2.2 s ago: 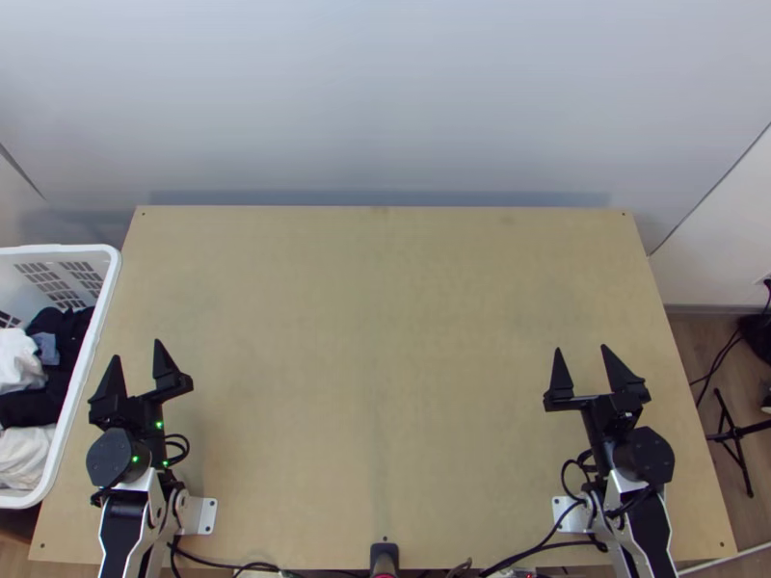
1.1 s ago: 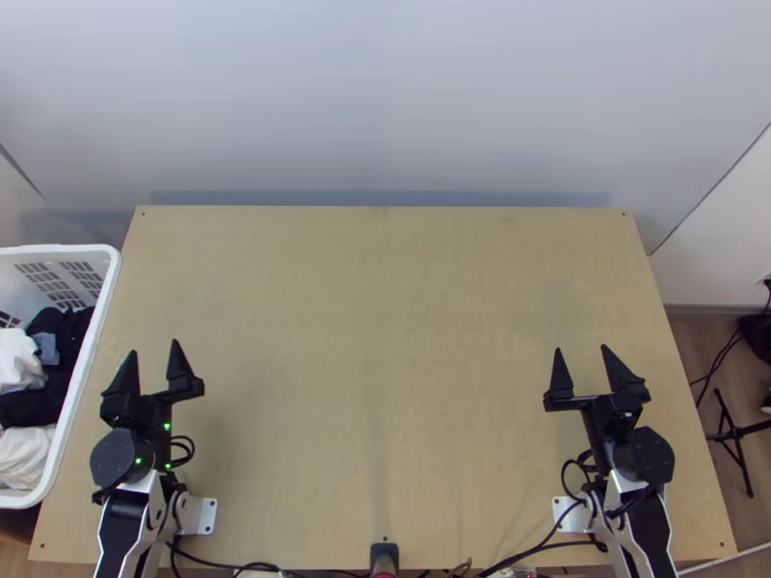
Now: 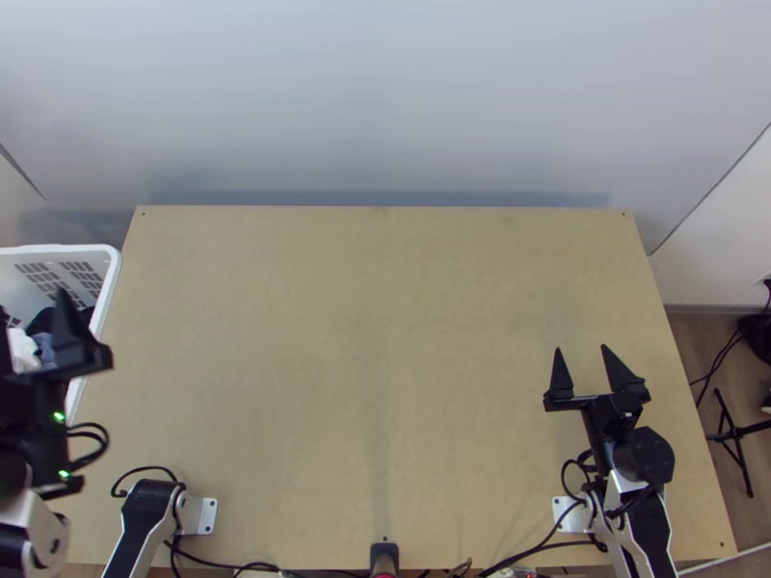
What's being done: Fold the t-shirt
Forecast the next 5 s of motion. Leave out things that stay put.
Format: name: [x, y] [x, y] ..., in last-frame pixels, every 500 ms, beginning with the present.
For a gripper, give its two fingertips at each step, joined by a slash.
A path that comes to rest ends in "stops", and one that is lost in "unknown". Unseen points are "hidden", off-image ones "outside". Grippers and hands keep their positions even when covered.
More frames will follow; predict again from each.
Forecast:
white t-shirt: [16, 361] [16, 361] [16, 362] [16, 364] [16, 365] [18, 358] [19, 343] [21, 327] [46, 293] [134, 287] [229, 319]
robot's left gripper: [7, 299]/[74, 283] [0, 303]/[61, 282] outside/[35, 316] outside/[31, 346] [0, 358]/[38, 345] [16, 349]/[33, 343] [23, 352]/[23, 352] [7, 303]/[7, 303] [50, 183]/[50, 183] [219, 175]/[219, 175] [395, 246]/[395, 246]

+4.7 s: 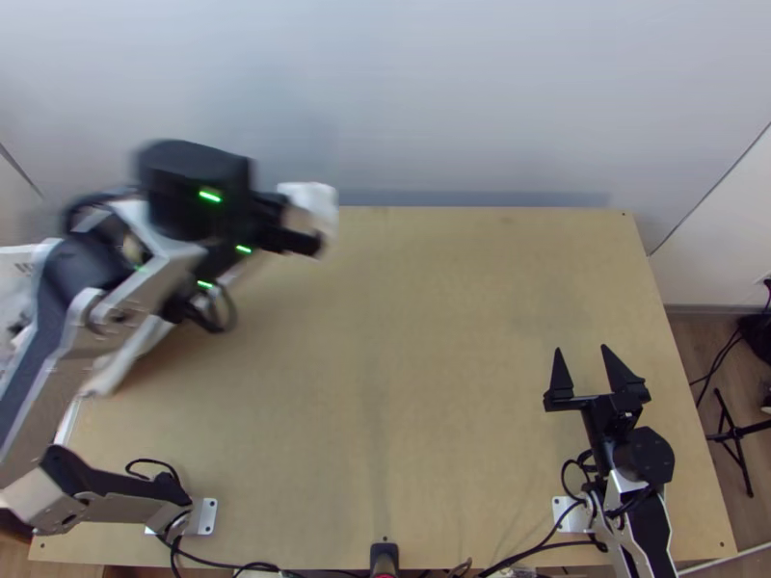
white t-shirt: [181, 295] [261, 335] [302, 356] [308, 360] stops
robot's left gripper: [292, 198]/[292, 198] [458, 288]/[458, 288] [522, 324]/[562, 352] [426, 225]/[477, 248] [279, 199]/[327, 214] [209, 252]/[258, 261] [194, 272]/[242, 277] [197, 284]/[244, 288] [202, 291]/[247, 295] [206, 297]/[250, 300] [201, 294]/[244, 297]
robot's right gripper: [553, 349]/[601, 345] [553, 349]/[601, 345] [553, 349]/[601, 345] [553, 349]/[601, 345] [553, 349]/[601, 345] [552, 349]/[600, 345] [549, 350]/[597, 345] [545, 350]/[590, 346] [488, 349]/[526, 336] [389, 334]/[427, 336] [340, 326]/[374, 330]

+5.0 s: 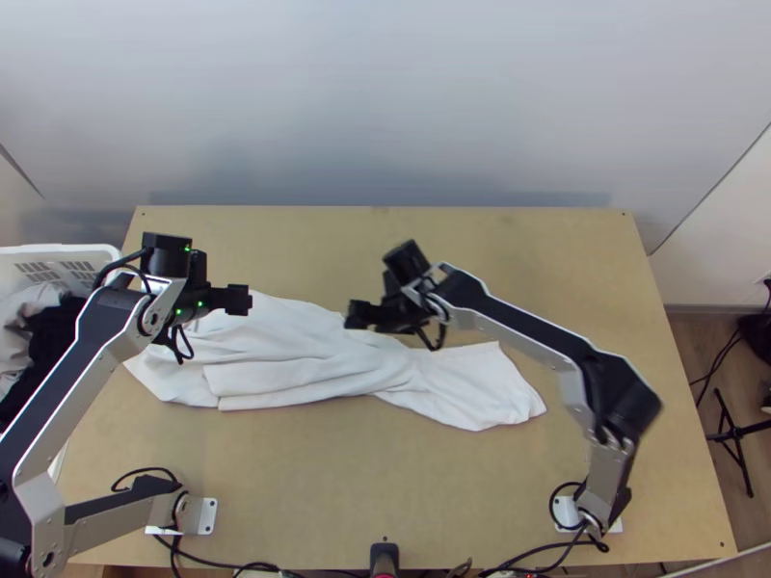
robot's left gripper: [201, 294]/[244, 297] [194, 291]/[238, 292] [190, 289]/[234, 289] stops
robot's right gripper: [340, 326]/[374, 330] [304, 303]/[337, 303] [287, 306]/[321, 306] [285, 311]/[318, 309] [291, 309]/[325, 303] [293, 311]/[324, 304] [294, 315]/[326, 308] [297, 314]/[331, 305] [303, 314]/[336, 304] [308, 314]/[310, 314] [301, 372]/[301, 372]

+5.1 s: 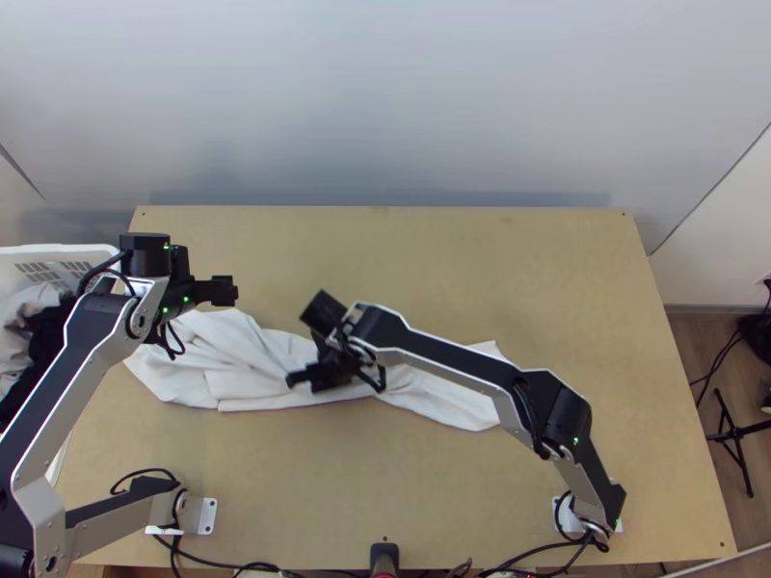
white t-shirt: [311, 368] [318, 376] [319, 377] [320, 377] [320, 378] [320, 378] [320, 378] [322, 373] [327, 366] [338, 362] [342, 360]
robot's left gripper: [185, 285]/[230, 285] [187, 285]/[231, 285] [187, 283]/[231, 283] [130, 280]/[177, 272] [110, 283]/[156, 271] [108, 281]/[154, 270] [109, 281]/[155, 270] [109, 280]/[155, 269] [121, 295]/[166, 284] [125, 321]/[169, 319] [138, 317]/[172, 300]
robot's right gripper: [311, 390]/[311, 390] [324, 437]/[348, 427] [288, 409]/[315, 374] [264, 391]/[278, 358] [248, 386]/[261, 357] [253, 388]/[263, 365] [254, 385]/[264, 363] [266, 348]/[267, 348] [320, 299]/[321, 298] [367, 283]/[368, 282] [377, 283]/[378, 282]

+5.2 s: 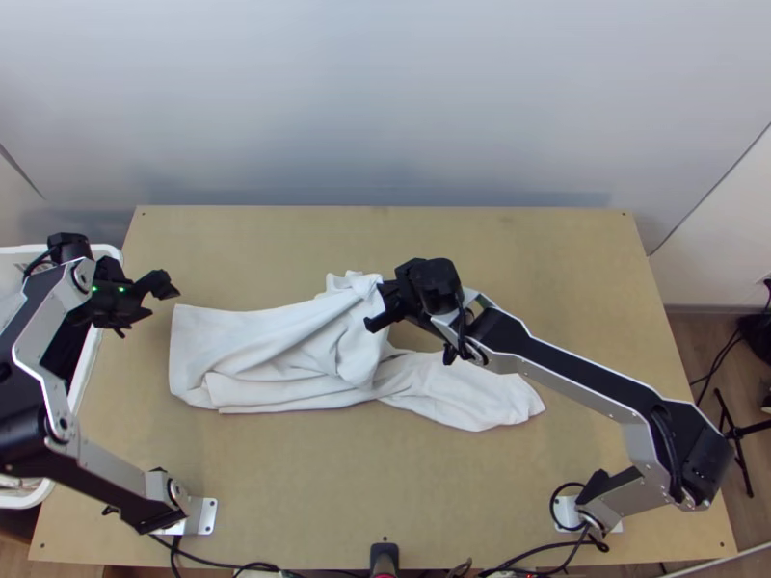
white t-shirt: [342, 360] [342, 360] [342, 360] [339, 350] [355, 283] [384, 250] [416, 229] [416, 325] [397, 242] [393, 181] [389, 220]
robot's left gripper: [152, 314]/[180, 294] [170, 314]/[184, 299] [178, 308]/[182, 304] [181, 305]/[181, 305] [136, 207]/[136, 207] [54, 148]/[54, 148] outside [25, 185]/[25, 185] [85, 156]/[85, 156] outside outside
robot's right gripper: [376, 284]/[377, 283] [371, 283]/[372, 282] [369, 281]/[370, 281] [376, 267]/[377, 266] [433, 177]/[434, 177] outside outside outside [597, 122]/[598, 122] [750, 6]/[751, 7] outside

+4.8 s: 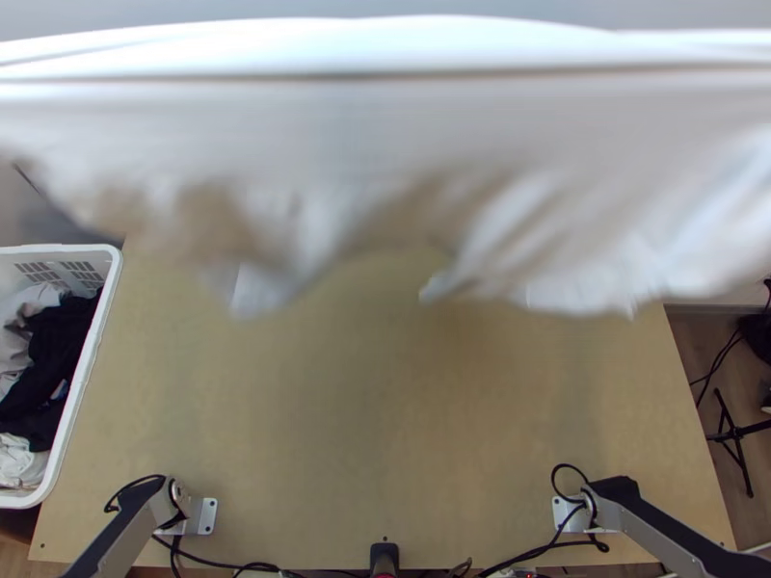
white t-shirt: [404, 163] [367, 307] [379, 382] [388, 394] [389, 373] [385, 357] [380, 342] stops
robot's left gripper: outside outside [137, 305]/[137, 305] [208, 279]/[208, 279] [224, 229]/[224, 229] [190, 212]/[218, 198] [188, 277]/[224, 274] [214, 393]/[229, 398] [234, 395]/[242, 397] stops
robot's right gripper: outside outside [570, 268]/[571, 268] [520, 261]/[520, 261] [514, 218]/[515, 218] [513, 170]/[544, 184] [549, 204]/[580, 224] [580, 243]/[600, 259] [584, 255]/[603, 271] [582, 260]/[602, 275] [579, 261]/[599, 277]

